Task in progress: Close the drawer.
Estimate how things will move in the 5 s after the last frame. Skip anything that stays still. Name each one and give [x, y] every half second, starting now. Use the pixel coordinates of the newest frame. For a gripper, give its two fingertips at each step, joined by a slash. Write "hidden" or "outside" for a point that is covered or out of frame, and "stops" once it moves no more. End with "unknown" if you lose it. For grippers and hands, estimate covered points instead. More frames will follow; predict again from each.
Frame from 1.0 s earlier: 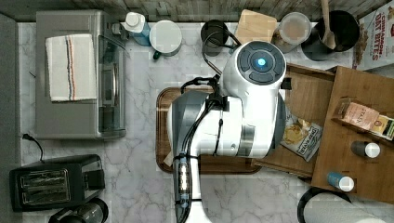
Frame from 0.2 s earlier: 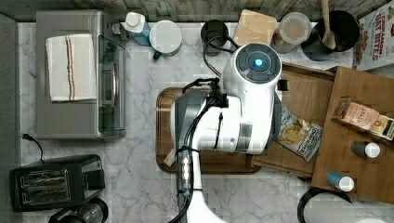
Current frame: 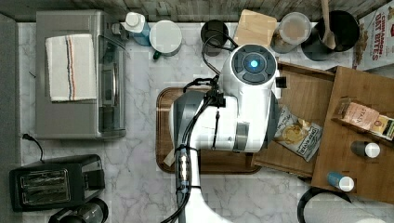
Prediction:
wooden drawer: [295, 119] [295, 119] [295, 119] [295, 119] [295, 119] [296, 119] [299, 120] [315, 124] [335, 128] [344, 130] [344, 130]
bag of chips: [295, 134] [295, 134] [295, 134] [295, 134] [295, 134] [296, 134] [297, 134] [307, 136] hidden hidden hidden
gripper: [231, 103]/[226, 99] [234, 94]/[230, 90] [236, 93]/[231, 91] [232, 100]/[228, 97] [234, 101]/[230, 100] [238, 106]/[233, 105] [245, 107]/[240, 106] [262, 109]/[257, 109] [294, 117]/[289, 116] [302, 119]/[297, 117] [302, 118]/[297, 117]

